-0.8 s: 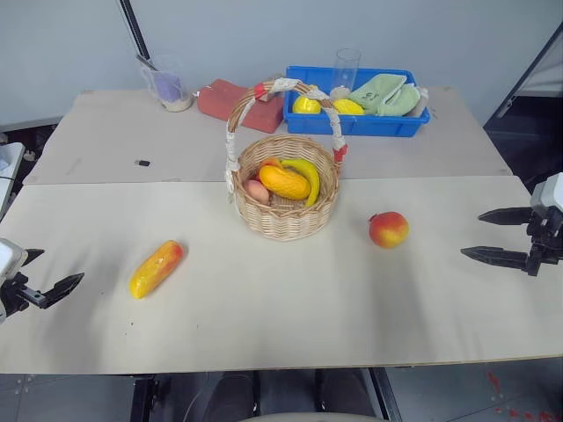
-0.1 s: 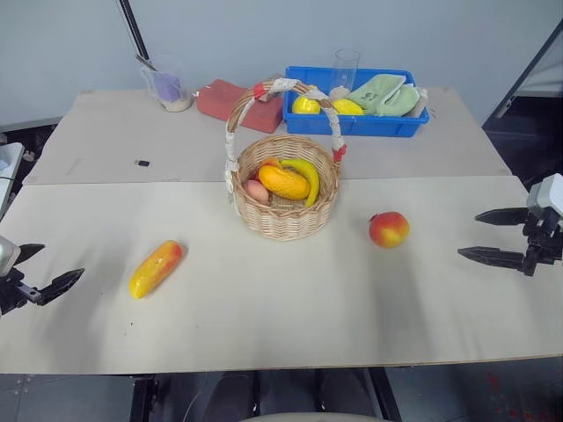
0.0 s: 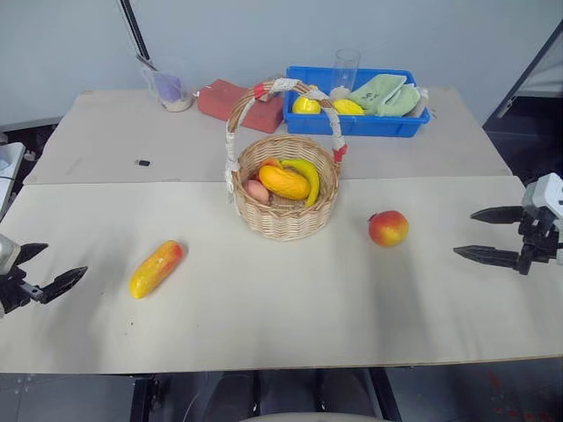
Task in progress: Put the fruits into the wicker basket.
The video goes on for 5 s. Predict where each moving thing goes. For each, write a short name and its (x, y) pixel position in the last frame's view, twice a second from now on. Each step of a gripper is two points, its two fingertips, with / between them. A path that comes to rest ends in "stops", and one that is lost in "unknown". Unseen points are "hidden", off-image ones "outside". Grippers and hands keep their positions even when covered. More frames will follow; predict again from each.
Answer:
long yellow-red papaya: (157, 269) (157, 269) (154, 262) (177, 244) (274, 163) hidden hidden hidden hidden hidden hidden
red-yellow pomegranate: (389, 229) (389, 229) (389, 229) (395, 230) (395, 230) (395, 230) (395, 230) (389, 225) (342, 196) (284, 172) (289, 187)
left gripper: (48, 244)/(88, 267) (134, 246)/(164, 266) (148, 252)/(172, 265) (174, 233)/(198, 249) (267, 156)/(289, 178) (272, 172)/(289, 207) (278, 188)/(289, 235) (260, 194)/(272, 244) (227, 191)/(246, 238) (211, 182)/(236, 228) (221, 178)/(245, 223)
right gripper: (470, 216)/(453, 250) (395, 198)/(394, 248) (368, 193)/(372, 249) (368, 188)/(370, 243) (394, 177)/(382, 229) (395, 194)/(382, 233) (396, 212)/(383, 238) (391, 214)/(376, 239) (347, 187)/(328, 215) (299, 164)/(277, 194) (341, 177)/(316, 207)

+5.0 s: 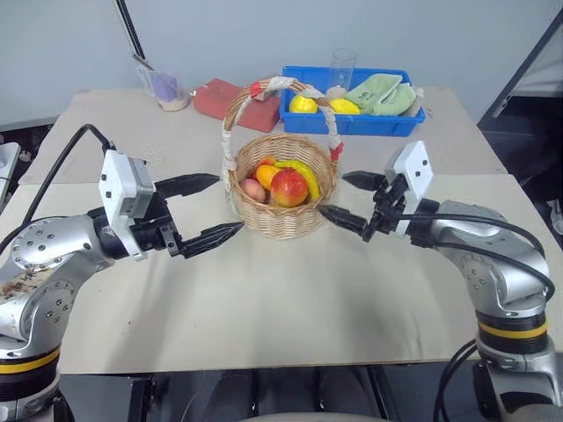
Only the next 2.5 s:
red-yellow pomegranate: (289, 187) (312, 192) (315, 190) (362, 184) (395, 182) (397, 184)
wicker basket: (283, 182) (286, 182) (295, 178) (347, 170) (385, 167) (387, 168)
textured yellow mango: (281, 181) (284, 181) (295, 178) (347, 172) (384, 170) (385, 171)
yellow banana: (305, 176) (308, 174) (320, 170) (374, 166) (412, 168) (414, 170)
pinkish egg: (252, 191) (256, 191) (265, 185) (315, 171) (351, 164) (353, 164)
red-orange peach: (267, 169) (270, 169) (280, 166) (335, 159) (374, 156) (376, 157)
left gripper: (221, 178)/(245, 223) (226, 176)/(249, 222) (225, 176)/(250, 221) (236, 174)/(259, 220) (224, 180)/(248, 221) (193, 200)/(219, 234)
right gripper: (341, 177)/(316, 207) (347, 134)/(315, 149) (354, 143)/(331, 144) (405, 146)/(391, 141) (456, 146)/(427, 152) (472, 158)/(434, 178)

